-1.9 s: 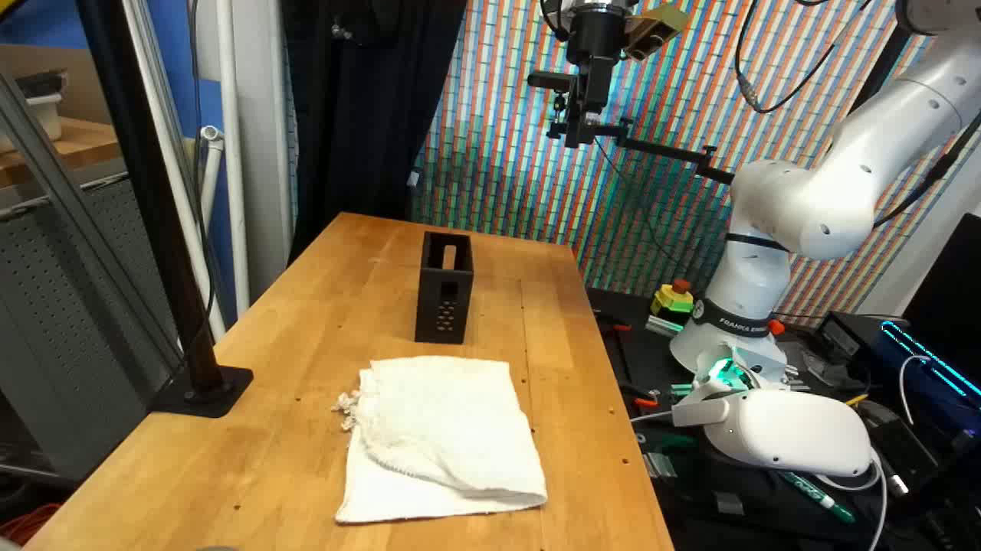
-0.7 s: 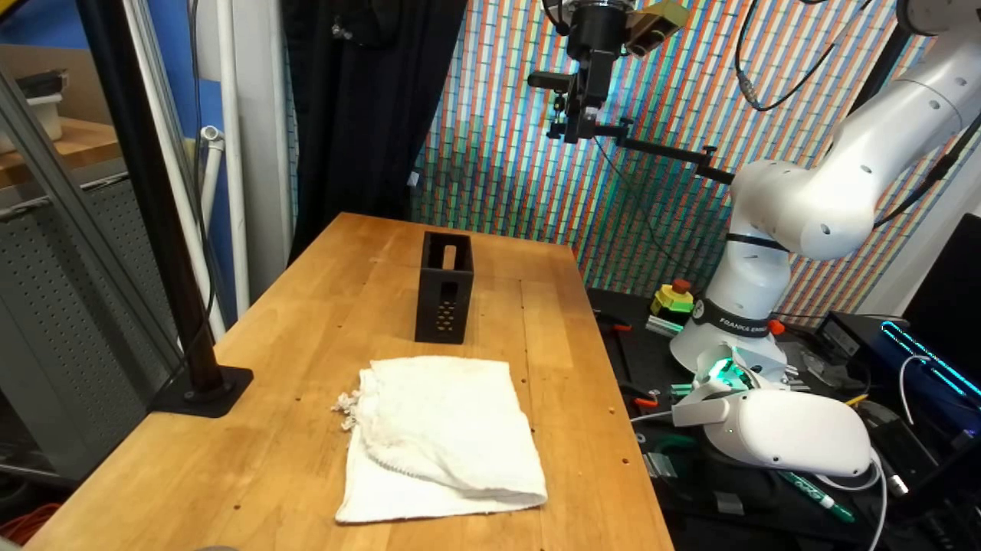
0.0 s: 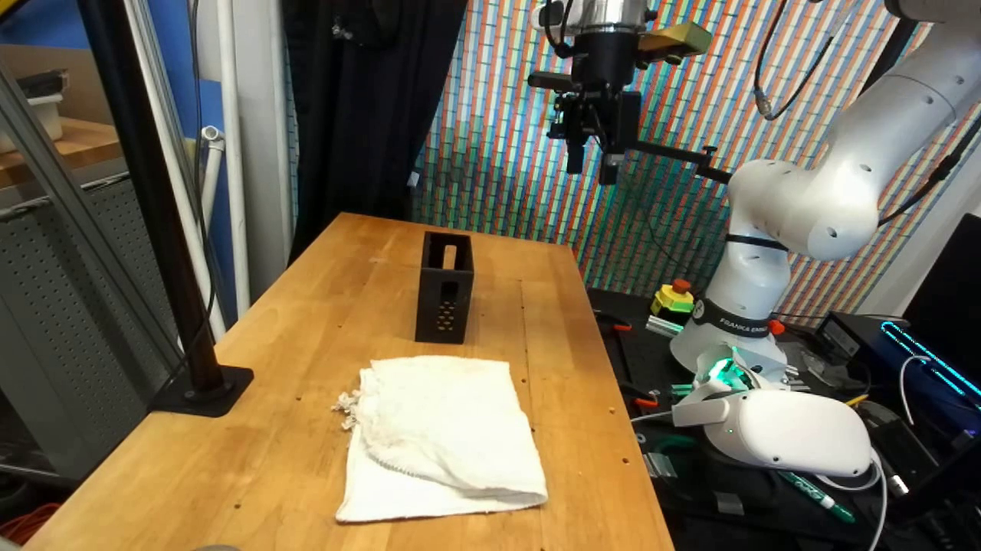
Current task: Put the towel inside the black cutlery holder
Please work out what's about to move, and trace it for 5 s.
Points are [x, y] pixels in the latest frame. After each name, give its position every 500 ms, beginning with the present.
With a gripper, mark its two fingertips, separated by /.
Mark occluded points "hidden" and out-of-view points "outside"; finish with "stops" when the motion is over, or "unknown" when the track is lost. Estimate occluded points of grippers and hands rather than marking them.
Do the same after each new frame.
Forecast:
white towel: [441, 438] [441, 438] [441, 438] [441, 438] [441, 438] [441, 438] [441, 438] [440, 440] [437, 446] [434, 451] [437, 362]
gripper: [573, 173]/[603, 184] [540, 206]/[589, 237] [466, 225]/[529, 266] [450, 266]/[519, 303] [452, 276]/[521, 311] [443, 348]/[509, 376] [424, 397]/[489, 416] [410, 423]/[467, 432] [423, 433]/[445, 435] [443, 432]/[445, 432] [464, 343]/[467, 344]

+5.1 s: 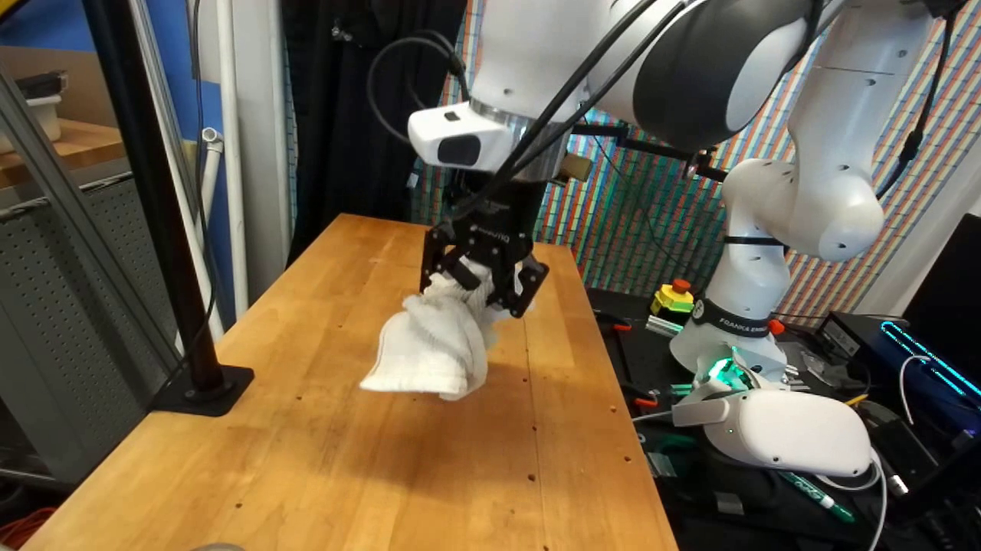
white towel: [438, 337] [450, 268] [452, 249] [452, 255] [452, 261] [453, 266] [453, 276] stops
gripper: [469, 313]/[471, 314] [466, 255]/[467, 256] [456, 229]/[456, 230] [458, 248]/[458, 249] [453, 270]/[454, 272] [451, 271]/[454, 278] [468, 238]/[484, 268] [475, 237]/[485, 255] [472, 235]/[473, 236] [456, 240]/[456, 241] [437, 271]/[437, 272]

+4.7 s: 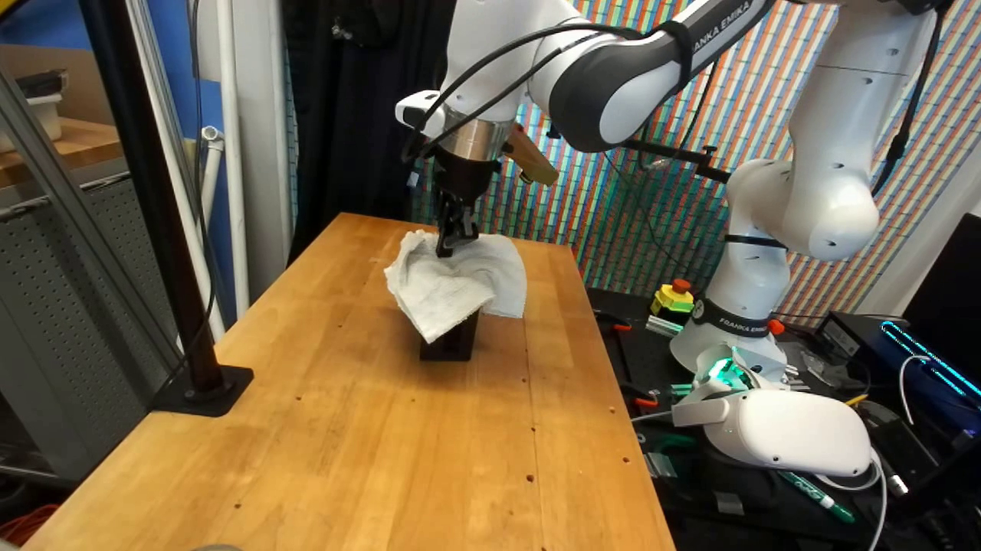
gripper: [442, 251]/[443, 253] [439, 286]/[440, 288] [447, 309]/[448, 311] [450, 313]/[451, 314] [458, 283]/[459, 285] [489, 241]/[490, 243] [529, 228]/[530, 230] [532, 255]/[533, 257] [505, 250]/[506, 252] [474, 233]/[475, 236] [454, 245]/[455, 248]

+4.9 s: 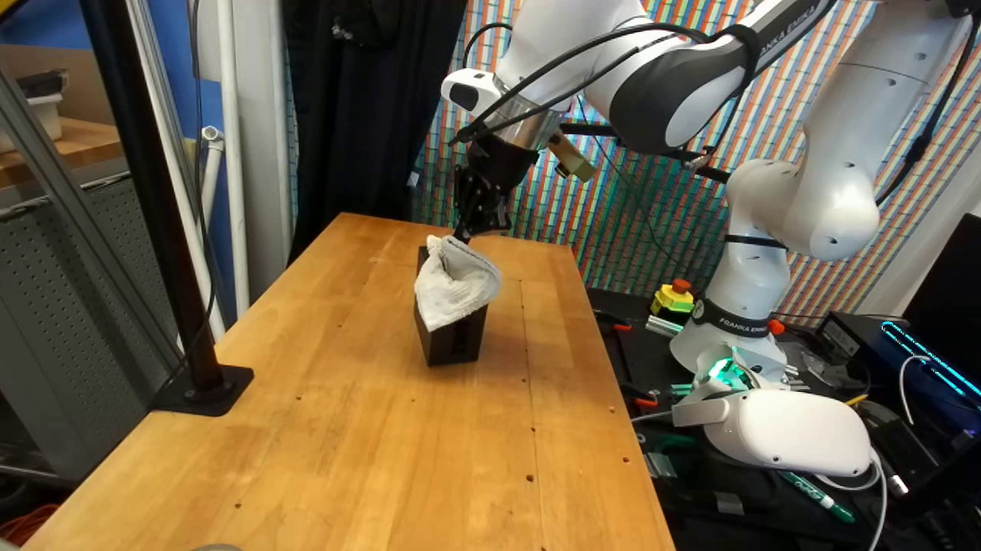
gripper: [457, 242]/[458, 244] [455, 267]/[456, 269] [451, 306]/[452, 307] [453, 304]/[454, 305] [456, 286]/[458, 288] [482, 263]/[484, 266] [481, 312]/[484, 315] [471, 312]/[473, 314] [464, 293]/[466, 295] [469, 270]/[471, 272] [472, 263]/[474, 266]

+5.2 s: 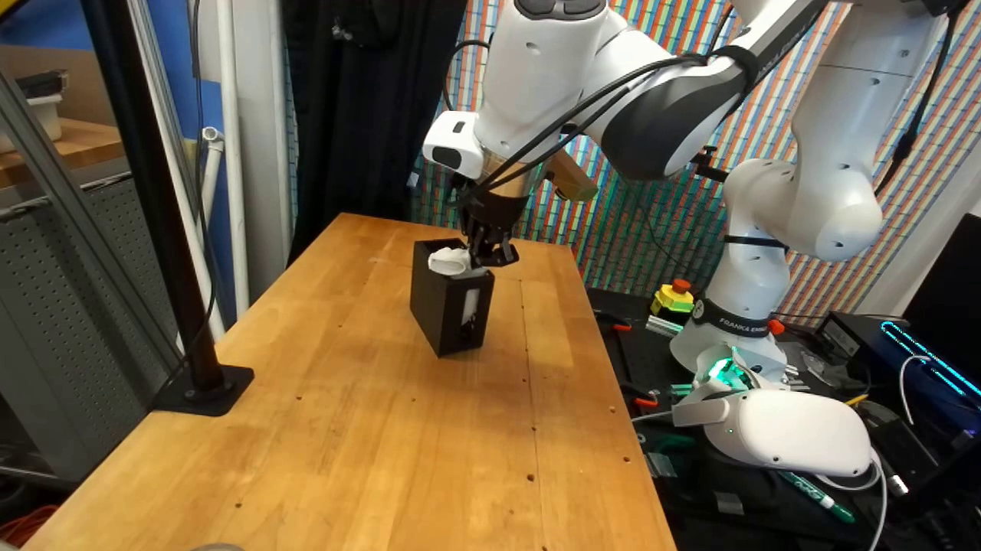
gripper: [471, 262]/[473, 264] [464, 264]/[465, 267] [447, 281]/[448, 283] [446, 288]/[448, 289] [453, 290]/[455, 291] [474, 263]/[476, 265] [463, 237]/[465, 239] [439, 236]/[441, 238] [430, 255]/[432, 257] [431, 257]/[432, 259] [437, 260]/[439, 262]

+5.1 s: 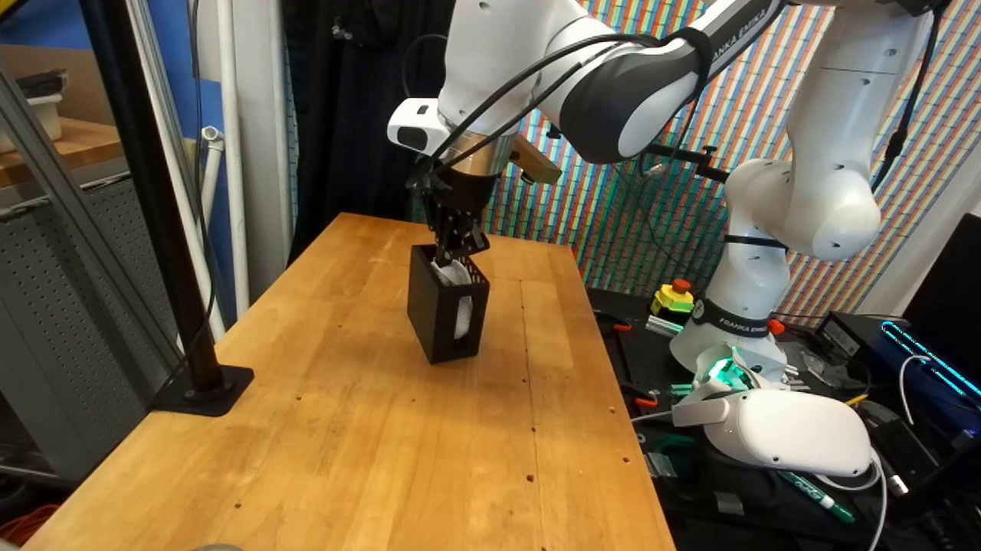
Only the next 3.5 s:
gripper: [441, 260]/[442, 262] [450, 270]/[452, 273] [448, 281]/[450, 283] [442, 300]/[443, 302] [442, 302]/[444, 303] [447, 297]/[449, 298] [469, 265]/[471, 267] [485, 237]/[493, 247]

